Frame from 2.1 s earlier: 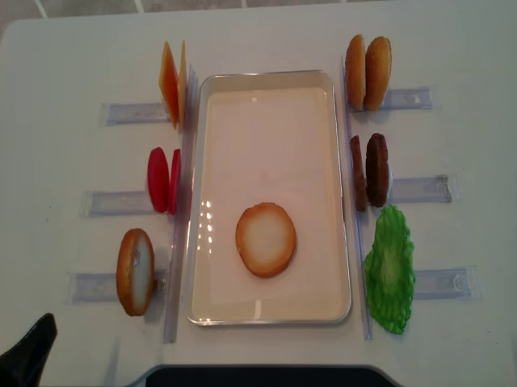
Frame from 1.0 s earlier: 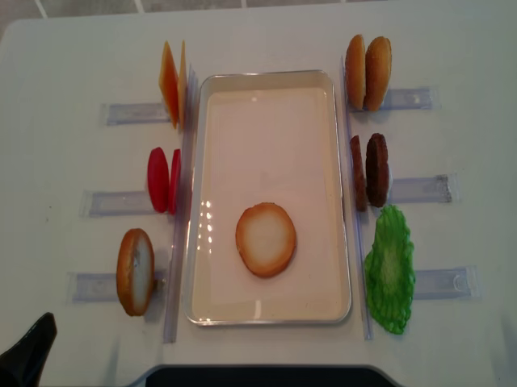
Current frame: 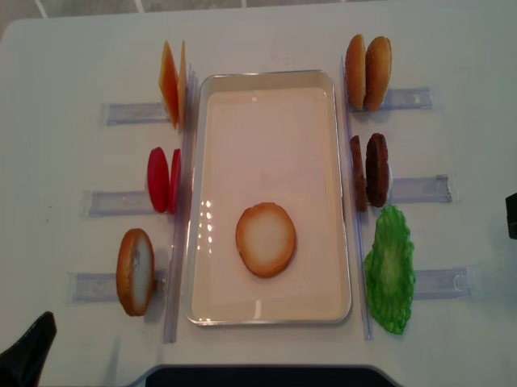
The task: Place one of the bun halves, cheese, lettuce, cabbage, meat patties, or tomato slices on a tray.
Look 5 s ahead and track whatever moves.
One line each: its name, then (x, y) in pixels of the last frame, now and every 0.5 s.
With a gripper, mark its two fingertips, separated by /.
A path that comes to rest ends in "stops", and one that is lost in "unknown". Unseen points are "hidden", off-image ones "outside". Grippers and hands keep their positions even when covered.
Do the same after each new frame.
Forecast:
green lettuce leaf: (393, 264) (393, 264) (393, 264) (393, 264) (393, 264) (393, 264) (393, 264) (394, 264) (395, 263) (396, 259) (385, 175)
right gripper: (511, 221)/(515, 234) (457, 246)/(487, 270) (412, 279)/(443, 305) (370, 272)/(403, 291) (357, 252)/(389, 268) (362, 248)/(401, 262) (362, 254)/(411, 261) (362, 255)/(408, 259) (364, 254)/(398, 256) (366, 250)/(388, 251) (355, 167)/(377, 168)

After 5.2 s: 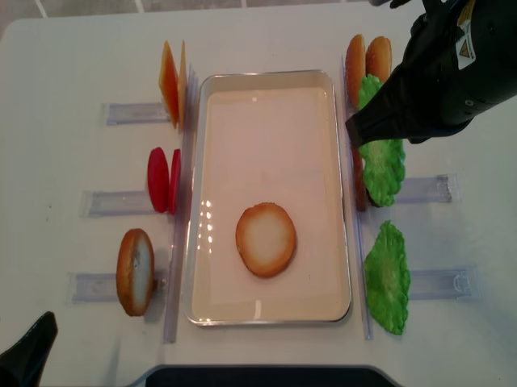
green lettuce leaf: (380, 141) (373, 164) (378, 201) (308, 185) (255, 159) (243, 183) (236, 214) (229, 231) (236, 229) (243, 224) (243, 224)
right gripper: (351, 134)/(372, 135) (351, 149)/(370, 153) (375, 188)/(388, 191) (326, 158)/(335, 157) (270, 133)/(281, 118) (252, 157)/(259, 143) (244, 190)/(248, 178) (237, 209)/(241, 195) (243, 205)/(248, 190) (250, 200)/(257, 185) (250, 201)/(258, 185)

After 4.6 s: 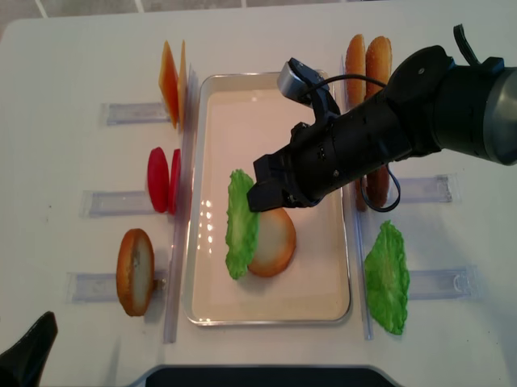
green lettuce leaf: (242, 224) (243, 224) (245, 232) (247, 230) (249, 231) (251, 234) (255, 228) (258, 223) (261, 224) (263, 227) (266, 233)
right gripper: (250, 200)/(258, 185) (250, 201)/(258, 185) (252, 209)/(260, 193) (256, 207)/(264, 193) (259, 210)/(267, 196) (262, 213)/(269, 199) (268, 206)/(276, 193) (273, 200)/(281, 187) (273, 202)/(282, 189) (268, 207)/(286, 194) (266, 218)/(298, 211)

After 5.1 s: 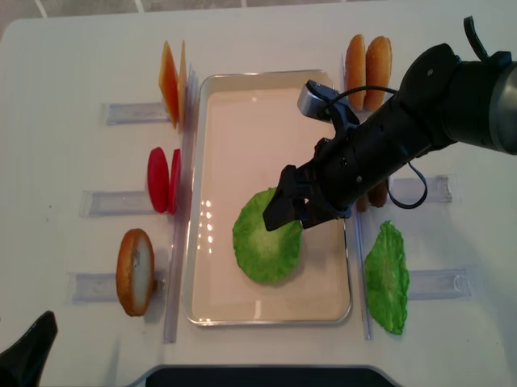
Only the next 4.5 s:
right gripper: (267, 221)/(302, 218) (262, 222)/(294, 217) (282, 221)/(313, 218) (353, 113)/(385, 128) (404, 40)/(436, 63) (447, 10)/(476, 33) outside outside outside outside

